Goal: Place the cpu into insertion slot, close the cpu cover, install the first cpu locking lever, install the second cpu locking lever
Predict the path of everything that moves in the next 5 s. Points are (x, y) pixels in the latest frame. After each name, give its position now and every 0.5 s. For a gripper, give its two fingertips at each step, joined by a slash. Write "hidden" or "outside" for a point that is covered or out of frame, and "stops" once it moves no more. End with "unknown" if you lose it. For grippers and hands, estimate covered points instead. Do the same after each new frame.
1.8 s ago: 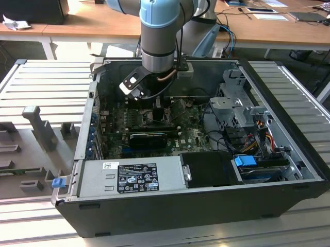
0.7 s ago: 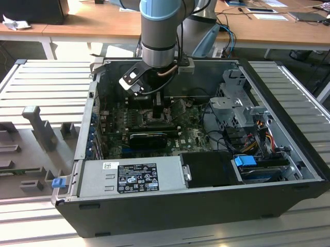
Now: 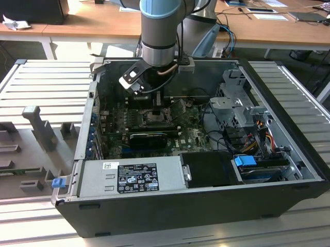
gripper: (156, 115)/(156, 115) (156, 115)/(156, 114) (157, 114)/(156, 114) (159, 114)/(159, 114) (159, 110)/(159, 110) (159, 109)/(159, 109) (161, 108)/(161, 108) (161, 106)/(161, 105) (162, 103)/(162, 103) (165, 103)/(165, 102) (167, 102)/(167, 102)

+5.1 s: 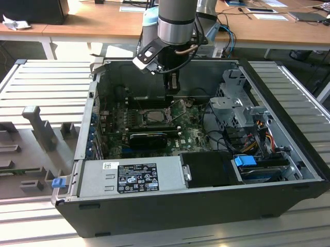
gripper: (168, 102)/(168, 102) (170, 101)/(170, 100) (173, 100)/(173, 100) (177, 100)/(177, 100) (181, 100)/(181, 100) (185, 100)/(185, 100) (188, 100)/(188, 100) (189, 100)/(189, 100) (190, 102)/(189, 102) (191, 105)/(191, 105) (191, 107)/(191, 107)

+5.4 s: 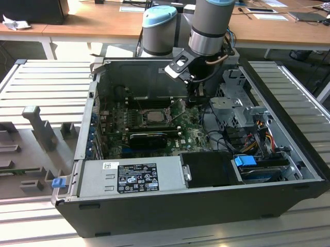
metal cpu socket cover: (176, 109) (175, 109) (174, 108) (172, 108) (170, 108) (168, 108) (162, 112) (157, 115) stops
gripper: (190, 107)/(190, 107) (187, 106)/(187, 106) (186, 106)/(186, 106) (185, 106)/(184, 106) (179, 106)/(179, 106) (174, 106)/(174, 106) (169, 107)/(169, 106) (163, 109)/(163, 109) (159, 109)/(159, 109) stops

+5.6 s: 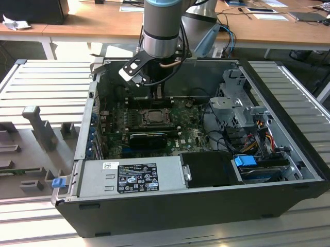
gripper: (155, 109)/(155, 109) (155, 108)/(155, 108) (155, 106)/(155, 106) (155, 104)/(155, 104) (155, 98)/(155, 98) (155, 97)/(155, 96) (155, 97)/(155, 96) (155, 97)/(155, 97) (155, 97)/(155, 97) (158, 97)/(158, 97) (159, 97)/(159, 97)

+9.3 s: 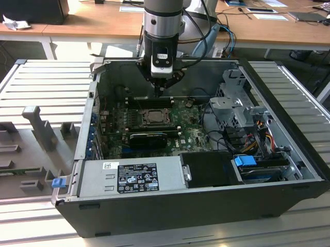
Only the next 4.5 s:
gripper: (158, 96)/(158, 96) (158, 96)/(158, 96) (158, 96)/(158, 96) (158, 97)/(157, 97) (157, 98)/(157, 98) (155, 99)/(155, 99) (155, 100)/(154, 100) (154, 100)/(154, 100) (149, 101)/(149, 101) (140, 101)/(140, 101)

